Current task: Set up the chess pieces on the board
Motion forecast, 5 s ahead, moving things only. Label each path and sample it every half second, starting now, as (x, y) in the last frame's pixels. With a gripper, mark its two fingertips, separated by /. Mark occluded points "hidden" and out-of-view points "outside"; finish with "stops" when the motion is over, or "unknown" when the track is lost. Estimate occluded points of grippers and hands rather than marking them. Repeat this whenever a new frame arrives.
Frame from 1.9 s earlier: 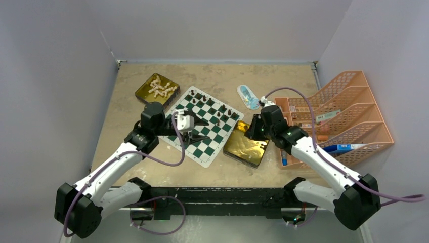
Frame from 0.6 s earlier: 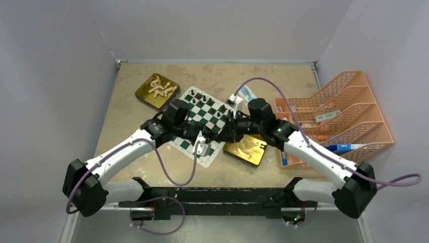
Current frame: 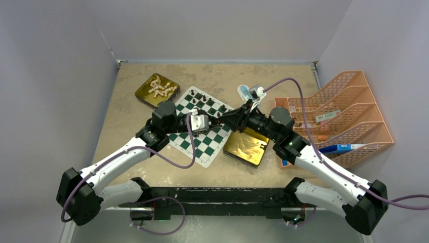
tall dark chess piece: (219, 121) (219, 120) (219, 116) (215, 96) hidden hidden hidden hidden hidden hidden (216, 105)
robot's left gripper: (222, 121)/(222, 125) (222, 119)/(223, 122) (218, 110)/(223, 125) (203, 109)/(212, 125) (190, 113)/(200, 130) (178, 110)/(191, 127) (178, 111)/(191, 127) stops
robot's right gripper: (219, 117)/(222, 114) (220, 116)/(222, 115) (224, 111)/(225, 111) (218, 90)/(219, 89) (212, 92)/(213, 92) (218, 97)/(218, 97) (218, 95)/(219, 95) (217, 95)/(218, 94) (215, 100)/(216, 99) stops

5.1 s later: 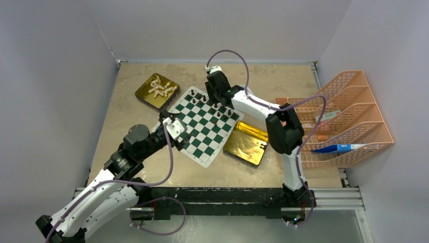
dark chess pawn: (218, 124) hidden hidden hidden hidden hidden hidden hidden hidden hidden (207, 117)
robot's left gripper: (181, 114)/(194, 132) (174, 115)/(192, 130) (168, 113)/(188, 126) (168, 112)/(186, 123) (174, 115)/(186, 123) (179, 115)/(189, 126) (195, 127)/(196, 141) (199, 130)/(195, 141) (200, 130)/(197, 138) (202, 123)/(202, 126) (206, 114)/(208, 117)
robot's right gripper: (213, 97)/(220, 95) (214, 115)/(219, 113) (213, 120)/(217, 119) (214, 122)/(216, 121) (214, 124)/(216, 123) (214, 125)/(215, 124) (205, 123)/(206, 122) (199, 131)/(200, 130) (198, 134)/(199, 133) (202, 128)/(203, 127) (206, 117)/(207, 116)

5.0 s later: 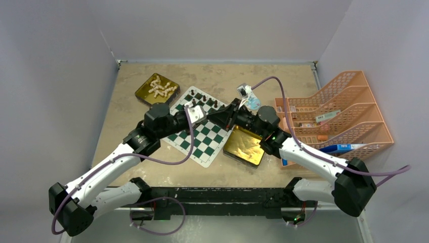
dark chess pawn: (207, 117) (206, 113) (204, 106) (205, 103) hidden hidden hidden hidden hidden hidden (206, 106)
robot's left gripper: (206, 114)/(208, 117) (207, 113)/(209, 116) (194, 107)/(205, 119) (164, 105)/(182, 115) (160, 107)/(178, 117) (161, 108)/(180, 118) (163, 109)/(181, 119) (164, 110)/(181, 120) (164, 110)/(182, 120) (165, 111)/(182, 121) (170, 117)/(186, 126)
robot's right gripper: (206, 116)/(207, 115) (207, 114)/(208, 113) (204, 100)/(205, 99) (203, 97)/(204, 97) (202, 104)/(203, 104) (204, 104)/(205, 104) (206, 104)/(207, 104) (206, 105)/(207, 105) (204, 106)/(208, 105) (204, 106)/(209, 105) (215, 98)/(220, 97)

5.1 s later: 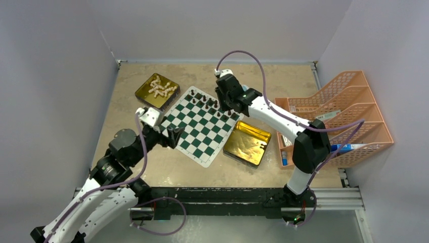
robot's left gripper: (168, 117)/(184, 127) (169, 120)/(184, 131) (173, 122)/(187, 135) (174, 123)/(188, 135) (175, 123)/(189, 136) (175, 123)/(189, 136) (175, 124)/(189, 137) (175, 124)/(189, 137) (175, 124)/(188, 137) (176, 125)/(189, 137) (183, 127)/(194, 137)
robot's right gripper: (223, 105)/(227, 103) (243, 124)/(247, 122) (252, 140)/(255, 137) (257, 148)/(259, 145) (258, 146)/(261, 142) (260, 144)/(263, 141) (262, 145)/(264, 142) (260, 143)/(261, 141) (262, 145)/(263, 144) (262, 143)/(263, 142) (235, 119)/(236, 118)

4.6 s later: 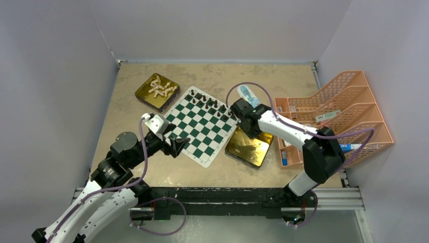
dark chess pawn: hidden hidden (207, 109) (204, 113) (202, 117) (204, 127) (204, 127) (204, 126) (203, 126) (207, 115) hidden
robot's left gripper: (177, 125)/(190, 137) (189, 129)/(196, 136) (197, 117)/(204, 123) (204, 112)/(210, 118) (205, 115)/(207, 117) (207, 126)/(208, 129) (206, 126)/(207, 129) (207, 125)/(208, 129) (207, 125)/(208, 129) (197, 118)/(205, 132) (175, 112)/(189, 125)
robot's right gripper: (256, 135)/(257, 134) (227, 114)/(228, 113) (209, 106)/(210, 106) (204, 110)/(204, 109) (203, 115)/(204, 114) (207, 115)/(209, 109) (207, 126)/(209, 121) (205, 128)/(206, 123) (205, 124)/(205, 123) (209, 116)/(210, 115) (219, 111)/(220, 111)

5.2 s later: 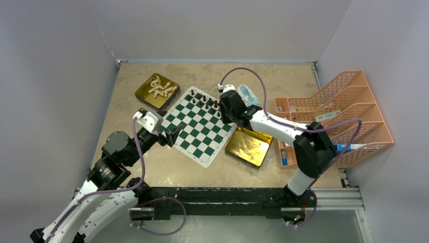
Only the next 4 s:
robot's left gripper: (168, 111)/(183, 123) (170, 112)/(184, 124) (171, 113)/(185, 125) (171, 113)/(186, 125) (171, 113)/(186, 125) (175, 114)/(189, 126) (177, 116)/(191, 128) (178, 116)/(191, 128) (182, 117)/(197, 127)
robot's right gripper: (223, 117)/(224, 116) (227, 120)/(228, 120) (230, 117)/(231, 117) (230, 120)/(232, 120) (228, 120)/(233, 119) (227, 120)/(233, 118) (231, 120)/(237, 119) (234, 122)/(240, 121) (229, 107)/(240, 106)

